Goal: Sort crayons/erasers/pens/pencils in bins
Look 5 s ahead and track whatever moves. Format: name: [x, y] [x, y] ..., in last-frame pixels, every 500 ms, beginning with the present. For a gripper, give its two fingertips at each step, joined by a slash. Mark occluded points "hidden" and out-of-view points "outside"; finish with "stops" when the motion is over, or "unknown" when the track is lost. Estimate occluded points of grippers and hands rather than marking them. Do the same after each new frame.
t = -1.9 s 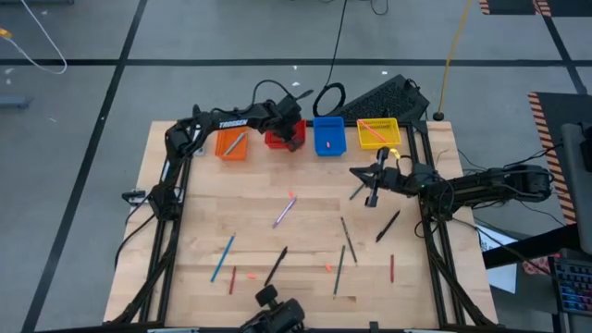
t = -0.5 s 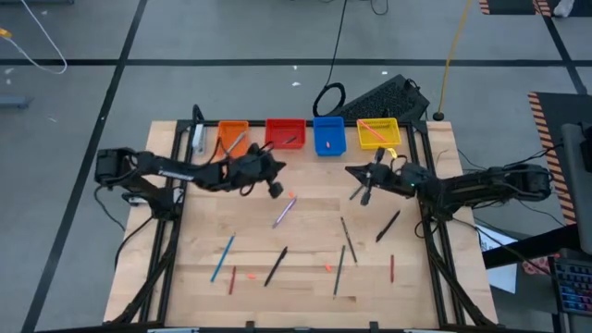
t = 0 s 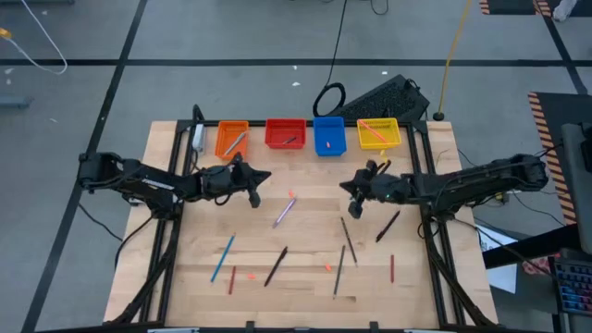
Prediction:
dark pencil: [349, 240] [349, 240] [349, 240] [349, 240] [352, 239] [358, 236] [359, 209] [359, 176] hidden hidden hidden
robot's right gripper: [340, 186]/[340, 186] [347, 213]/[347, 213] [344, 225]/[349, 222] [343, 226]/[347, 223] [349, 223]/[352, 221] [349, 221]/[350, 220] [340, 215]/[341, 213] [343, 160]/[344, 159] [358, 111]/[359, 110] [360, 116]/[361, 115] [363, 119]/[364, 117]

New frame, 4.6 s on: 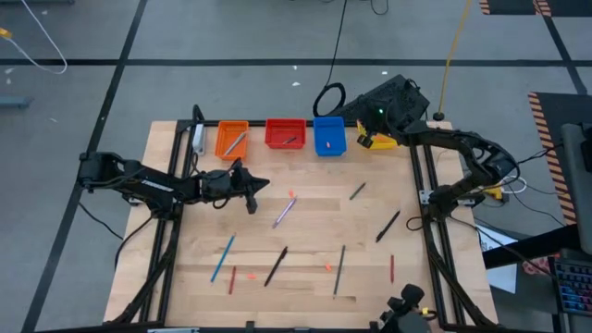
light purple pen: [285, 212] [285, 212] [285, 212] [285, 212] [285, 212] [285, 212] [285, 212] hidden hidden [228, 173] [230, 152]
robot's left gripper: [270, 182]/[270, 182] [270, 182]/[270, 183] [270, 186]/[270, 186] [265, 190]/[265, 190] [268, 196]/[272, 203] [276, 202]/[282, 212] [281, 204]/[287, 213] [280, 208]/[283, 214] [273, 208]/[274, 209] [257, 186]/[258, 187] [229, 142]/[231, 143]
robot's right gripper: [363, 119]/[363, 118] [362, 119]/[365, 116] [351, 120]/[355, 116] [341, 152]/[341, 152] stops

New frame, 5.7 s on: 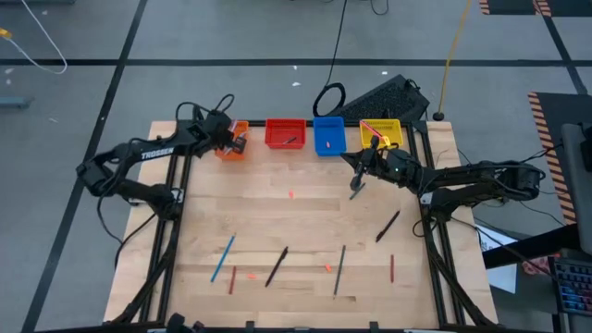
robot's left gripper: [231, 134]/[232, 135] [233, 139]/[235, 140] [230, 136]/[236, 139] [239, 137]/[241, 138] [257, 169]/[257, 169] [257, 182]/[257, 182] stops
robot's right gripper: [340, 153]/[340, 153] [340, 153]/[340, 153] [340, 153]/[340, 153] [340, 153]/[340, 153] [329, 167]/[329, 167] [329, 190]/[329, 190] [327, 209]/[327, 209] [329, 243]/[330, 241] [330, 268]/[330, 257] [327, 271]/[327, 263] [326, 268]/[326, 266]

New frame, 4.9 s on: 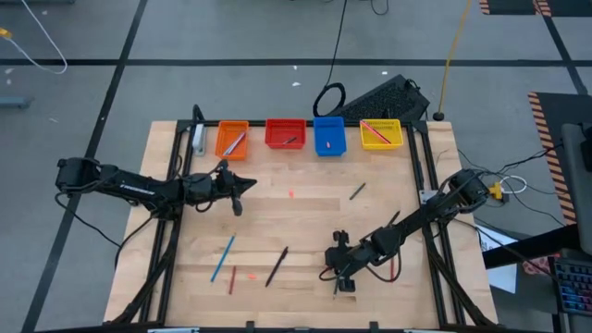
orange cap eraser: [328, 267] [324, 259] hidden hidden hidden hidden [325, 137] stops
robot's right gripper: [327, 268]/[326, 266] [322, 261]/[322, 259] [315, 184]/[316, 183] [326, 128]/[327, 127] [326, 135]/[326, 134] [325, 136]/[328, 132] [329, 133]/[331, 130] [344, 174]/[344, 173] [356, 210]/[356, 203] [369, 247]/[371, 242] [398, 264]/[398, 264]

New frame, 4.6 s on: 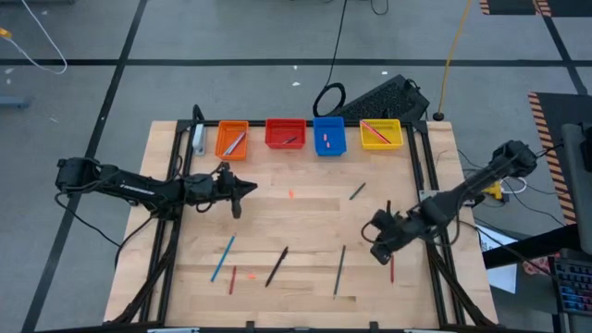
red crayon: [392, 268] [392, 268] [392, 268] [392, 268] hidden hidden hidden hidden hidden hidden [374, 271]
robot's right gripper: [373, 252]/[376, 248] [400, 266]/[400, 266] [395, 267]/[404, 267] [394, 263]/[404, 263] [389, 263]/[396, 263] [388, 261]/[389, 261] [357, 241]/[357, 240] [348, 239]/[348, 238] [380, 259]/[381, 258] [375, 266]/[384, 263] [373, 268]/[378, 266]

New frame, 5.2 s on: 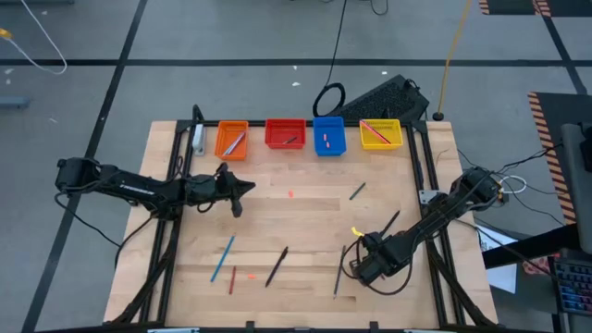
red crayon: [374, 271] [372, 268] [354, 242] [318, 185] [301, 136] [295, 131] [293, 131] [290, 131] stops
robot's left gripper: [256, 185]/[256, 186] [256, 185]/[256, 186] [256, 185]/[256, 186] [255, 185]/[256, 186] [255, 184]/[256, 185] [255, 184]/[256, 185] [255, 184]/[256, 185] [255, 184]/[256, 185] [256, 186]/[256, 187] [257, 187]/[257, 187] [239, 206]/[239, 206]
robot's right gripper: [373, 267]/[377, 266] [373, 266]/[375, 265] [351, 245]/[352, 245] [313, 184]/[313, 183] [301, 131]/[302, 130] [294, 125]/[294, 124] [292, 130]/[292, 129] [291, 130]/[292, 128] [292, 129]/[294, 124] [327, 162]/[327, 162] [346, 173]/[346, 173]

